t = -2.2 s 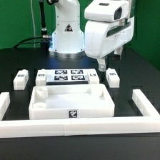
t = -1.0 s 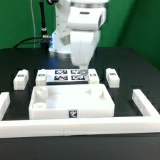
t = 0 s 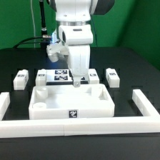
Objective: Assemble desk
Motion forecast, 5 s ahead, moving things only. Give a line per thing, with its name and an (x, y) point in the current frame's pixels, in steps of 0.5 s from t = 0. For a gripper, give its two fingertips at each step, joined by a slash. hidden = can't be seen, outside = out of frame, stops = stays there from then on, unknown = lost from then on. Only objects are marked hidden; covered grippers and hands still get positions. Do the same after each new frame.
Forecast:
white square tabletop: (71, 102) (71, 102) (71, 102) (72, 103) (81, 105) (97, 107) (103, 108) stops
gripper: (77, 83)/(73, 76) (75, 94)/(72, 84) (74, 95)/(73, 89) (73, 92)/(73, 91) (74, 92)/(74, 91) (100, 95)/(100, 94) (101, 96)/(101, 95) (102, 101)/(99, 91) (103, 102)/(99, 90) (103, 100)/(102, 88) (112, 86)/(120, 76)

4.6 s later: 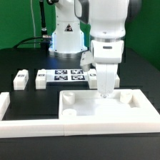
white table leg with tags: (113, 78) (113, 78) (113, 78) (113, 78) (113, 78) (113, 78) (113, 78) (113, 78) (113, 78) (114, 76) (118, 69)
gripper: (105, 96)/(105, 85) (110, 87)/(118, 78) (111, 83)/(128, 77) (113, 81)/(134, 78) (106, 76)/(126, 74) (106, 76)/(126, 74) (108, 78)/(127, 77) (106, 81)/(125, 79) (111, 80)/(120, 80) (111, 80)/(120, 80) (115, 59)/(125, 58)

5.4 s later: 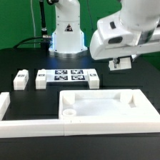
white table leg with tags: (120, 64) (126, 59) (133, 55) (141, 58) (144, 62) (141, 69) (136, 76) (138, 78) (141, 81) (142, 84) (142, 88)
gripper: (118, 63)/(128, 62) (126, 44)/(137, 42) (129, 46)/(141, 44) (136, 44)/(148, 42) (136, 45)/(148, 43) (136, 48)/(148, 47) (129, 58)/(140, 57) (132, 61)/(143, 59) (137, 63)/(148, 62) (135, 67)/(146, 66) (138, 71)/(148, 70)

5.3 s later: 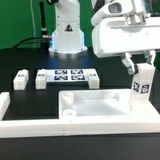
gripper: (136, 73)/(147, 72) (132, 75)/(149, 73) (129, 75)/(152, 72) (128, 73)/(152, 69) (132, 75)/(156, 69) (131, 80)/(156, 73) (136, 78)/(149, 76) (135, 77)/(149, 78) (140, 77)/(151, 80) (141, 78)/(149, 81) (131, 78)/(155, 82)

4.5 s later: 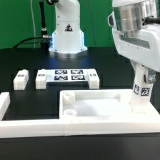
white table leg with tags: (142, 91) (141, 91) (141, 91) (140, 91) (140, 91) (139, 92) (139, 92) (139, 92) (137, 92) stops
gripper: (141, 78)/(149, 81) (131, 78)/(155, 82) (129, 79)/(159, 80) (132, 81)/(157, 79) (135, 80)/(149, 81) (135, 80)/(144, 83) (129, 80)/(151, 81) (127, 81)/(157, 78) (132, 82)/(154, 77) (132, 81)/(146, 80) (130, 80)/(142, 81)

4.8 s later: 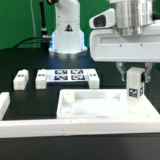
white square tabletop: (100, 107) (102, 107) (102, 108) (102, 108) (102, 107) (102, 107) (102, 107) (102, 106) (102, 105) (100, 103) (98, 106)
white table leg with tags: (135, 92) (138, 92) (139, 92) (140, 92) (139, 92) (139, 92) (138, 92) (139, 92) (140, 93) (139, 93) (134, 92)
gripper: (130, 80)/(143, 81) (133, 79)/(143, 82) (133, 78)/(147, 80) (124, 81)/(154, 78) (125, 83)/(147, 78) (129, 81)/(142, 79) (130, 79)/(144, 80) (136, 79)/(145, 82) (139, 78)/(145, 83) (143, 79)/(143, 84) (145, 77)/(144, 86)

